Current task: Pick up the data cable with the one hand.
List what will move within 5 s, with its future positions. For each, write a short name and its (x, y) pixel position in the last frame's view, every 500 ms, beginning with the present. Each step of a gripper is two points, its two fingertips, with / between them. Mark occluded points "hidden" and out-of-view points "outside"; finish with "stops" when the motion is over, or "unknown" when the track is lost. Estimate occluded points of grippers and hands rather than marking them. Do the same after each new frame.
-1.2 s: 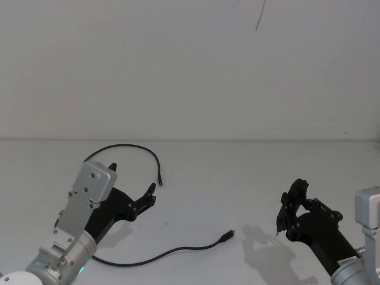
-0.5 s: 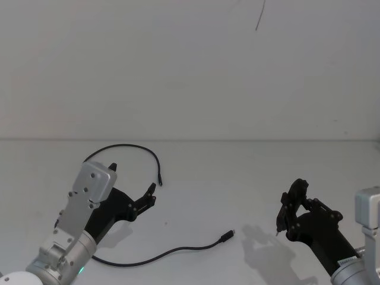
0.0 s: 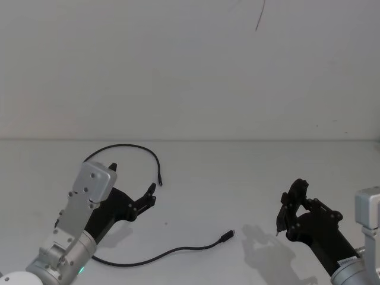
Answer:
black data cable: (134, 210) (134, 210) (134, 210) (134, 210) (134, 210) (134, 210) (134, 210) (134, 210) (132, 207) (130, 204) (131, 203)
robot's left gripper: (117, 164)/(154, 185) (136, 171)/(170, 195) (160, 191)/(187, 220) (173, 211)/(194, 243) (177, 219)/(194, 249) (175, 222)/(191, 251) (174, 223)/(189, 253) (175, 225)/(190, 252) (178, 231)/(186, 245) (180, 236)/(181, 239) (182, 235)/(183, 237)

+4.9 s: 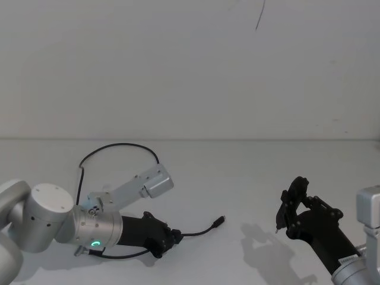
black data cable: (130, 204) (133, 201) (135, 198) stops
black screwdriver: (291, 202) (291, 186) (293, 172) (291, 169) (285, 169) (276, 166) (269, 167) (266, 168) (264, 169) stops
robot's left gripper: (180, 235)/(182, 238) (187, 231)/(188, 234) (184, 224)/(185, 227) (183, 222)/(183, 225) stops
robot's right gripper: (286, 195)/(297, 192) (286, 179)/(297, 176) (289, 164)/(300, 160) (286, 162)/(297, 159) (281, 162)/(292, 159) (271, 158)/(281, 156) (264, 159)/(274, 157) (262, 160)/(272, 158) (260, 161)/(270, 158) stops

